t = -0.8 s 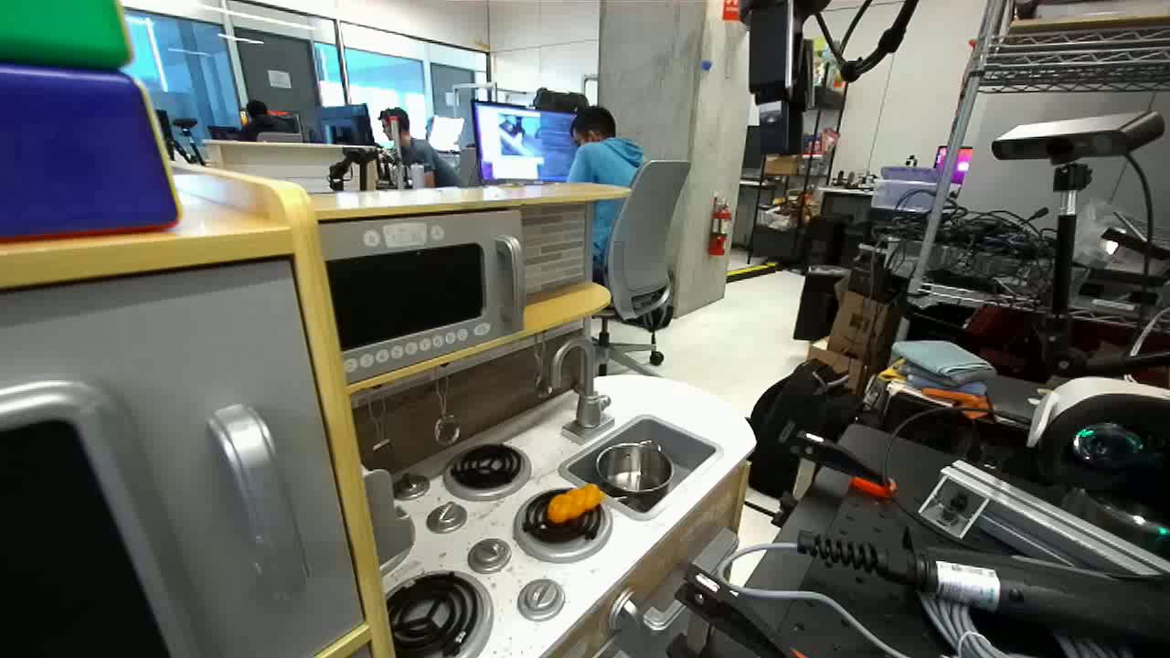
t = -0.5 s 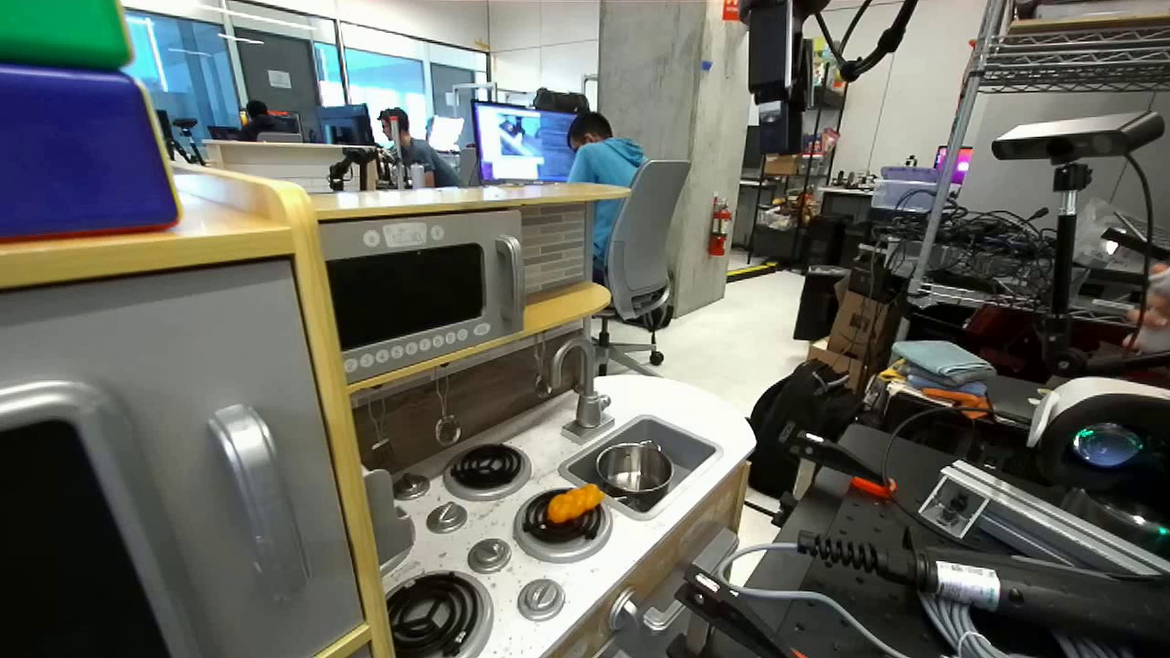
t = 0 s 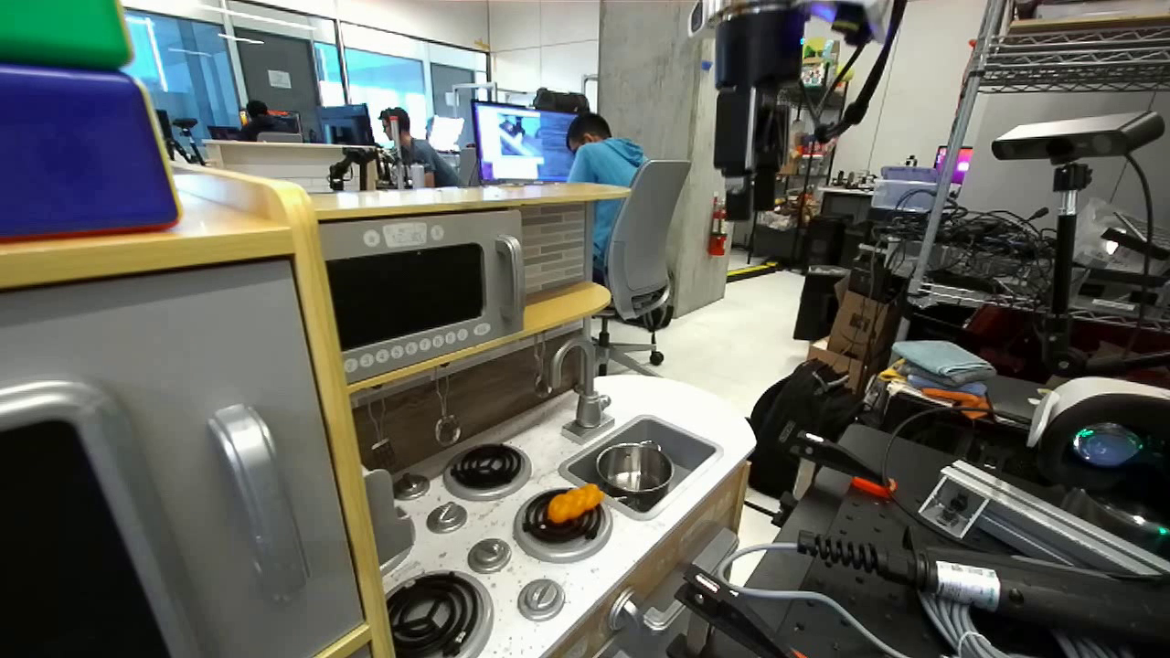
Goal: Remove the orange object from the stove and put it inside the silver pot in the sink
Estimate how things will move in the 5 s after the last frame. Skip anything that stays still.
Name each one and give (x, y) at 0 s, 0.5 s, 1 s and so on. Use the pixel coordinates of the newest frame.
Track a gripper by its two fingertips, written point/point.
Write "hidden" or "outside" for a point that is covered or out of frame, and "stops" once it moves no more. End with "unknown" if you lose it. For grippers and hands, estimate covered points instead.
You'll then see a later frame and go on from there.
gripper: (764, 213)/(740, 223) (717, 322)/(686, 345) (714, 336)/(682, 361) (702, 362)/(658, 386) (636, 431)/(571, 453) (604, 466)/(539, 479) (622, 461)/(559, 475) (645, 442)/(593, 473) (646, 419)/(608, 457) (664, 402)/(639, 445) (651, 386)/(647, 427)

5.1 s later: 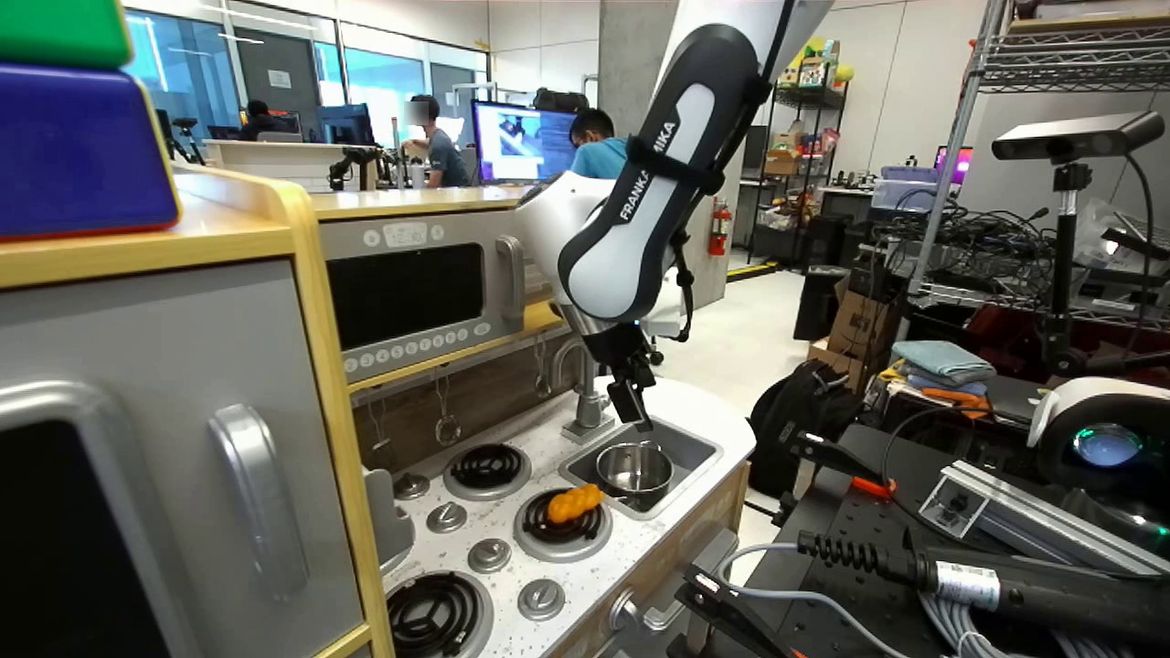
orange toy food piece: (574, 503) (574, 503) (574, 503) (574, 503) (578, 491) (583, 477) (589, 462) (628, 437) (627, 443) (627, 459) (629, 476)
gripper: (650, 385)/(648, 426) (646, 395)/(644, 436) (618, 454)/(610, 500) (598, 480)/(587, 529) (583, 490)/(573, 533) (580, 496)/(575, 510) (597, 483)/(595, 487) (639, 454)/(636, 458) (637, 460)/(633, 463) (635, 475)/(630, 477) (648, 473)/(624, 485)

